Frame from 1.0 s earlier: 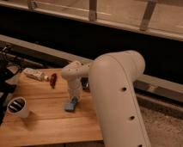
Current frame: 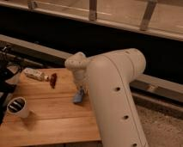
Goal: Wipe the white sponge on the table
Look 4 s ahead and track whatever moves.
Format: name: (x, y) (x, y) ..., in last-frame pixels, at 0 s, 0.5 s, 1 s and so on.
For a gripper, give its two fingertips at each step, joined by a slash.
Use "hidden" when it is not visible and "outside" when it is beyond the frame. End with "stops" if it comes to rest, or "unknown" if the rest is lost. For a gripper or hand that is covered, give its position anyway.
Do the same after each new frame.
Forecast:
blue-gray sponge: (79, 97) (75, 95) (70, 98) (68, 101) (68, 102) (71, 104) (74, 105) stops
robot's right gripper: (83, 92)/(84, 92) (79, 89)/(80, 89) (71, 94)/(73, 94) (70, 98)/(71, 97) (70, 97)/(71, 97) (75, 99)/(76, 99) (77, 100)/(78, 100) stops

